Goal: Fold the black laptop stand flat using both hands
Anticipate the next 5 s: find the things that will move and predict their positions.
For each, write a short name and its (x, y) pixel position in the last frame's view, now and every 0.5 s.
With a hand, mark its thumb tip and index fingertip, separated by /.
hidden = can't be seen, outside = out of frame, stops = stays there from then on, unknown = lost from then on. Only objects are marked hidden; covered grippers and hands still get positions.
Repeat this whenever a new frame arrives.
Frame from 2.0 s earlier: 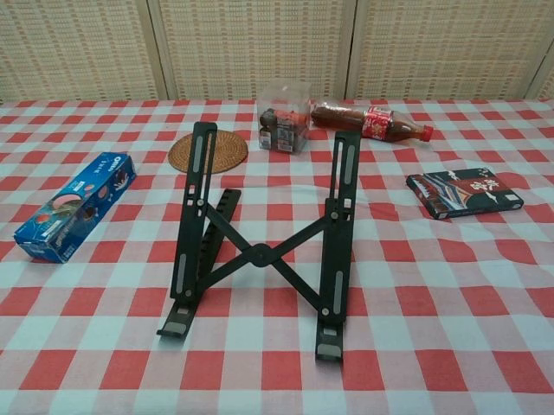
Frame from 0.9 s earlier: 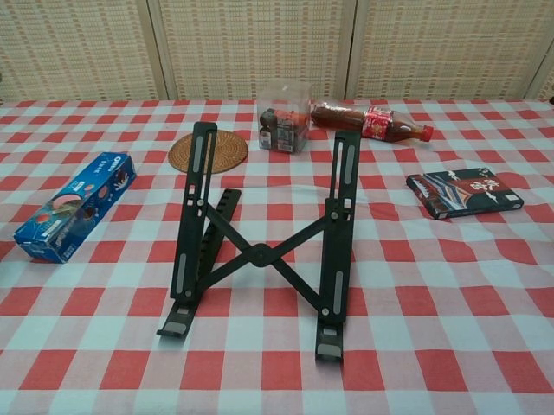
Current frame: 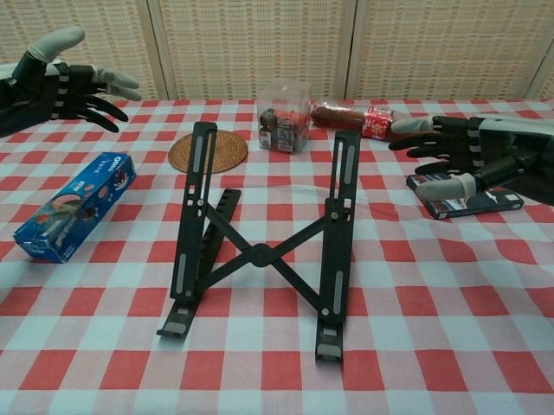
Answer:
black laptop stand: (262, 243) (261, 243) (251, 245) (234, 249) (229, 251) (226, 253) (215, 266) (210, 275) (210, 275) (208, 279) (208, 279)
left robot hand: (82, 33)/(137, 85) (111, 45)/(166, 105) (122, 47)/(183, 115) (69, 19)/(150, 100) (0, 17)/(100, 105) (0, 35)/(73, 119) (0, 38)/(58, 109) (13, 67)/(100, 137) (79, 143)/(158, 218) (72, 159)/(153, 230) (49, 148)/(141, 207)
right robot hand: (417, 191)/(393, 127) (359, 185)/(343, 130) (321, 179)/(307, 130) (322, 190)/(289, 129) (343, 214)/(285, 131) (338, 229)/(276, 141) (341, 270)/(256, 157) (347, 299)/(251, 170) (353, 291)/(260, 166) (351, 282)/(264, 163) (314, 265)/(252, 167)

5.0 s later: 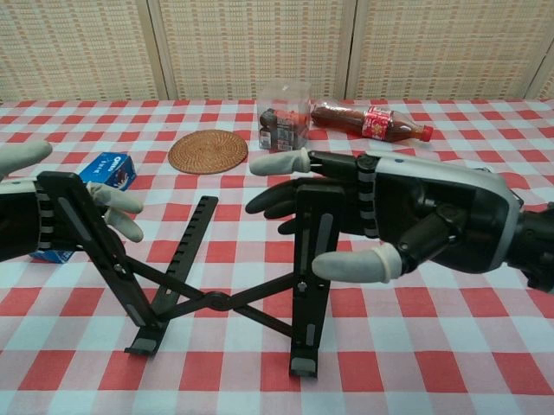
left robot hand: (49, 148)/(141, 207) (54, 147)/(143, 207) (57, 149)/(146, 210) (54, 150)/(143, 205) (37, 207)/(118, 197) (59, 304)/(121, 243) (102, 313)/(150, 262) (118, 304)/(162, 262) (126, 300)/(170, 261) stops
right robot hand: (314, 265)/(252, 167) (303, 289)/(253, 208) (305, 313)/(256, 240) (311, 313)/(260, 241) (340, 226)/(274, 149) (362, 175)/(297, 103) (371, 177)/(310, 108) (375, 181)/(315, 113) (379, 184)/(320, 117) (381, 208)/(322, 139) (374, 277)/(335, 221)

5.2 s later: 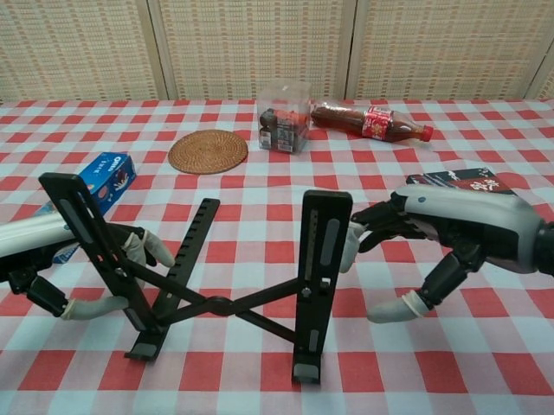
black laptop stand: (210, 284) (210, 284) (212, 282) (211, 279) (213, 279) (213, 279) (210, 276) (210, 273) (214, 268) (225, 265) (234, 275)
left robot hand: (126, 303)/(172, 264) (126, 302)/(172, 264) (127, 299)/(173, 261) (127, 301)/(172, 262) (127, 302)/(173, 264) (127, 302)/(173, 264) (126, 301)/(172, 263) (124, 298)/(172, 257) (112, 280)/(163, 227) (77, 232)/(127, 168) (73, 214)/(122, 151)
right robot hand: (369, 315)/(344, 269) (332, 329)/(325, 281) (325, 324)/(323, 286) (320, 315)/(328, 294) (326, 314)/(336, 289) (326, 316)/(330, 280) (315, 313)/(319, 279) (316, 308)/(320, 276) (311, 297)/(299, 219) (304, 232)/(294, 115) (325, 216)/(286, 85)

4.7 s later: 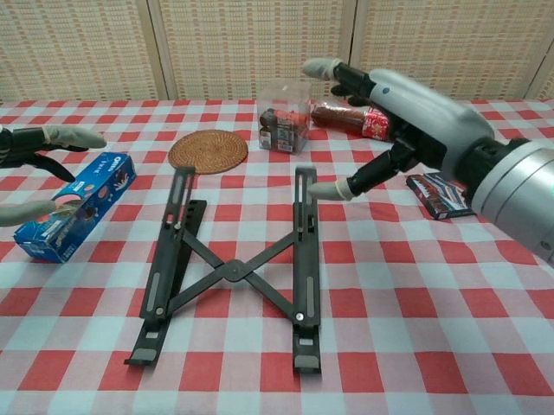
black laptop stand: (231, 271) (235, 278) (235, 278) (235, 278) (235, 278) (235, 278) (232, 276) (233, 275) (231, 276) (230, 285) (230, 287)
left robot hand: (55, 207)/(105, 143) (85, 220)/(134, 157) (131, 234)/(183, 174) (145, 250)/(203, 191) (155, 254)/(209, 195) (158, 257)/(212, 196) (161, 260)/(219, 197) (175, 262)/(228, 195) (186, 266)/(237, 197) (156, 238)/(202, 167) (125, 222)/(168, 148)
right robot hand: (309, 190)/(304, 67) (336, 233)/(274, 97) (340, 278)/(245, 178) (332, 284)/(239, 200) (321, 290)/(233, 214) (318, 295)/(229, 224) (312, 292)/(220, 219) (297, 288)/(206, 210) (282, 286)/(190, 204) (281, 289)/(172, 208) (291, 306)/(172, 256)

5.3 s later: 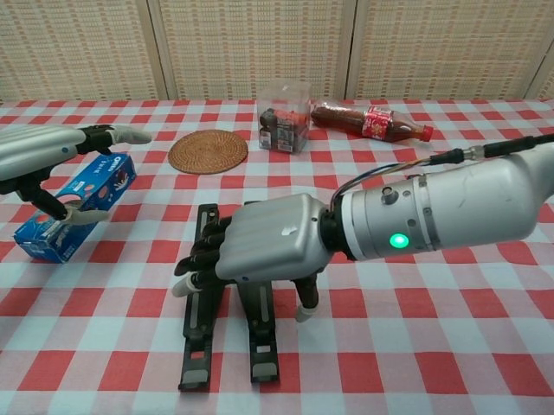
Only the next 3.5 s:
left robot hand: (107, 215)/(150, 138) (99, 212)/(139, 135) (97, 212)/(136, 135) (97, 215)/(136, 140) (100, 214)/(139, 139) (50, 195)/(79, 119) (0, 177)/(16, 103) outside
right robot hand: (299, 318)/(175, 291) (285, 319)/(166, 301) (268, 315)/(168, 308) (264, 312)/(169, 300) (278, 307)/(151, 277) (375, 212)/(284, 148) (475, 150)/(422, 81) outside

